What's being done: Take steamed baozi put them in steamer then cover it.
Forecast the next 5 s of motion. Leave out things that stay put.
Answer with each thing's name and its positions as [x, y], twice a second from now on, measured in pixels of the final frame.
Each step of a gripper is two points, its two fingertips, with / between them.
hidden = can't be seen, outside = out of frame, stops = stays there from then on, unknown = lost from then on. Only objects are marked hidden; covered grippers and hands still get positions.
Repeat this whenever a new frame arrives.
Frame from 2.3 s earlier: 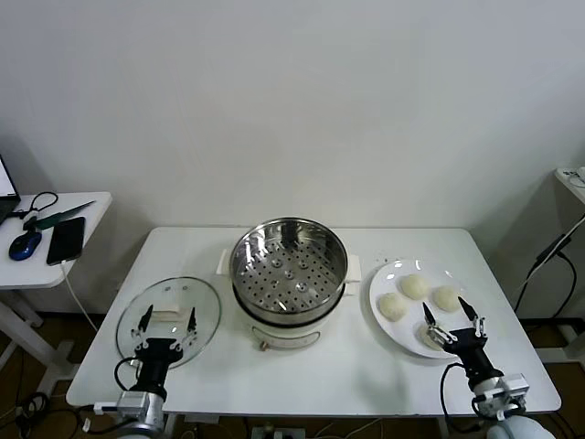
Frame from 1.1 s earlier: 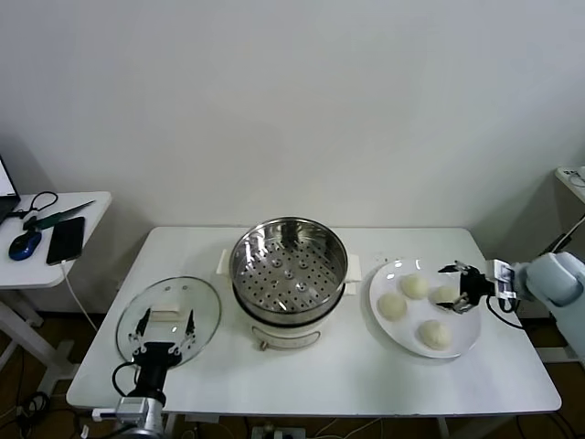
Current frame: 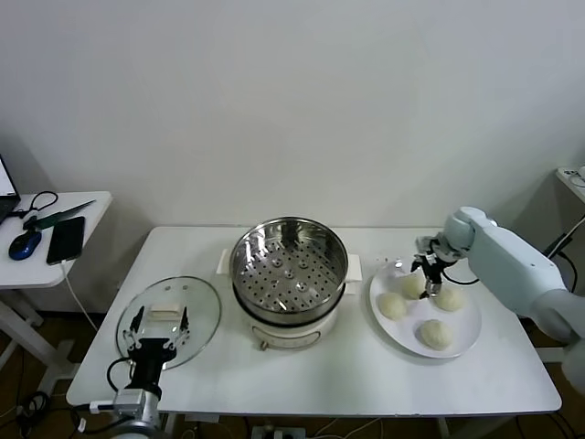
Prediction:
white baozi: [414, 286] [413, 286] [413, 271] [372, 234] [322, 207] [289, 233] [286, 248] stops
robot's left gripper: [143, 307]/[185, 308] [146, 307]/[187, 309] [145, 310]/[187, 311] [148, 315]/[190, 316] [146, 319]/[187, 320] [140, 325]/[182, 326] [136, 330]/[179, 330] [137, 330]/[179, 330] stops
robot's right gripper: [414, 275]/[421, 302] [415, 277]/[421, 300] [403, 244]/[413, 267] [348, 196]/[369, 215] [284, 213]/[311, 220] [272, 240]/[300, 241] [274, 250]/[302, 251] [275, 240]/[307, 242] [311, 214]/[342, 232] [382, 239]/[395, 270] [400, 282]/[406, 313]

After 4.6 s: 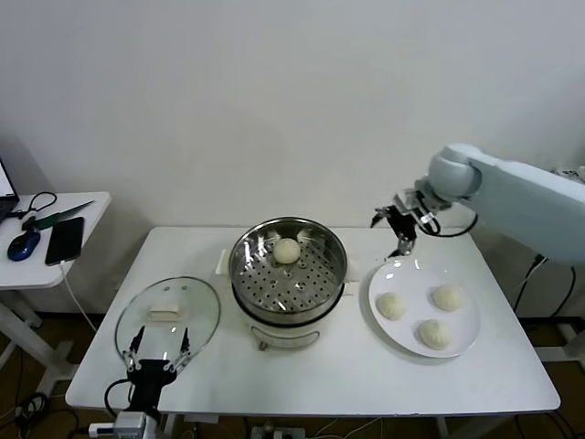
white baozi: [392, 305] [392, 305] [392, 305] [392, 305] [393, 301] [383, 248] [321, 216] [270, 248] [261, 274] stops
robot's left gripper: [143, 327]/[185, 328] [141, 332]/[183, 333] [139, 336]/[181, 337] [138, 336]/[181, 337] [138, 338]/[180, 338] [144, 336]/[186, 338] stops
robot's right gripper: [388, 249]/[399, 280] [400, 287]/[406, 318] [395, 292]/[399, 321] [393, 295]/[396, 320] [394, 280]/[397, 303] [368, 219]/[371, 243] [299, 214]/[302, 239] [265, 251]/[270, 275] [262, 265]/[267, 292] [273, 250]/[281, 280] [345, 236]/[356, 267]

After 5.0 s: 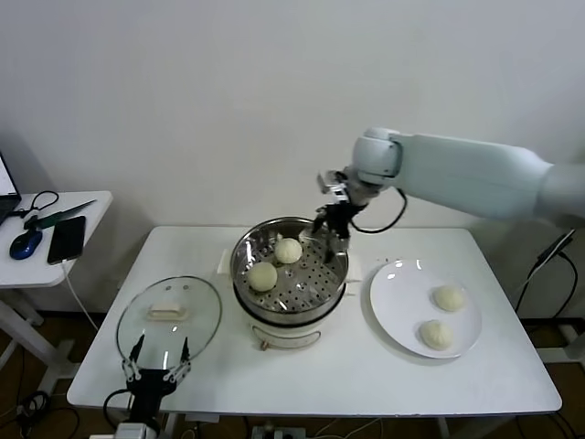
white baozi: [436, 334] [436, 334] [436, 334] [436, 332] [435, 330] [416, 313] [367, 276] [319, 239] [300, 275] [292, 293] [292, 294]
robot's left gripper: [144, 336]/[186, 338] [139, 338]/[182, 339] [139, 338]/[182, 340] [139, 340]/[181, 341] [140, 339]/[182, 341] [141, 338]/[184, 340] [141, 341]/[183, 343] [137, 340]/[180, 342] [133, 347]/[176, 348] stops
robot's right gripper: [345, 236]/[356, 267] [411, 278]/[422, 310] [431, 312]/[443, 344] [433, 318]/[445, 350] [434, 322]/[444, 348] [419, 280]/[436, 303] [362, 220]/[387, 235] [296, 247]/[324, 253] [279, 285]/[308, 286] [275, 294]/[310, 294] [283, 267]/[319, 272]

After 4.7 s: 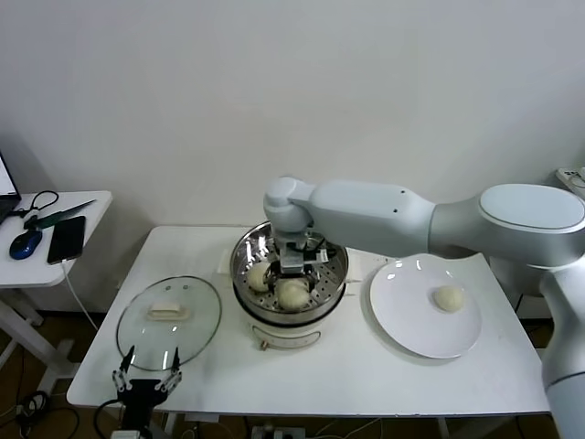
white baozi: [448, 297] [448, 297] [448, 297] [448, 297] [448, 297] [447, 297] [443, 287] [436, 271] [385, 226] [327, 221] [314, 247]
robot's left gripper: [134, 346]/[176, 347] [135, 345]/[178, 346] [133, 342]/[176, 342] [131, 343]/[175, 343] [126, 342]/[170, 341] [127, 344]/[171, 342] [127, 344]/[171, 343] [130, 343]/[173, 343] [151, 336]/[193, 338] [165, 338]/[207, 343] [164, 335]/[206, 341]
robot's right gripper: [275, 290]/[311, 290] [303, 241]/[336, 256] [387, 230]/[404, 260] [440, 264]/[450, 294] [452, 281]/[460, 311] [446, 284]/[455, 313] [446, 287]/[454, 312] [434, 262]/[440, 284] [375, 208]/[378, 231] [320, 215]/[324, 240] [317, 244]/[322, 268]

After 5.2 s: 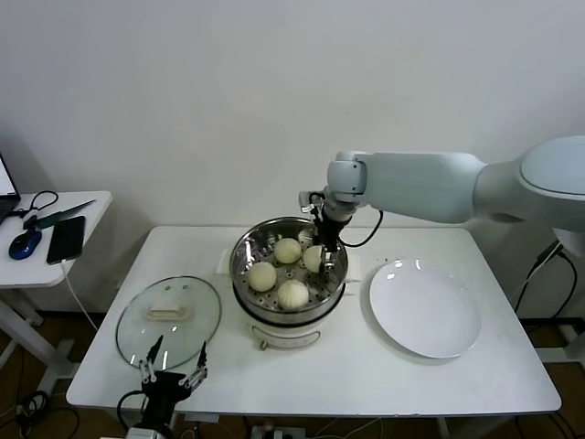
robot's left gripper: [163, 336]/[204, 341] [161, 336]/[203, 342] [159, 337]/[201, 342] [149, 334]/[191, 338] [142, 325]/[185, 330] [136, 310]/[176, 324] [158, 299]/[173, 323] [160, 295]/[166, 318] [161, 284]/[165, 306] [164, 283]/[168, 298] [165, 289]/[165, 291]
robot's right gripper: [317, 252]/[323, 276] [317, 253]/[324, 281] [319, 238]/[325, 268] [323, 210]/[323, 243] [345, 197]/[329, 226] [378, 211]/[352, 231] [416, 247]/[386, 258] [435, 269]/[404, 278] [440, 279]/[409, 288] [439, 283]/[408, 293] [438, 283]/[408, 293]

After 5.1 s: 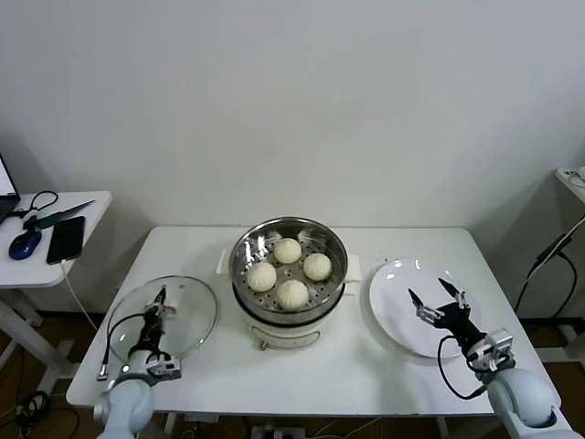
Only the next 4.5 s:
glass lid with white handle: [163, 322] [140, 316] [127, 289] [194, 265] [260, 256] [276, 259] [289, 262] stops
robot's left gripper: [163, 288]/[164, 290] [139, 279]/[140, 282] [122, 249]/[123, 251] [189, 224]/[190, 226] [254, 217]/[255, 220] [291, 220]/[291, 223] [289, 223]/[289, 225] [286, 226]/[287, 229] [287, 227]/[287, 229] [284, 225]/[285, 235]
robot's right gripper: [438, 283]/[408, 293] [442, 280]/[412, 290] [439, 276]/[409, 287] [439, 274]/[409, 285] [444, 277]/[414, 289] [450, 281]/[420, 292] stops

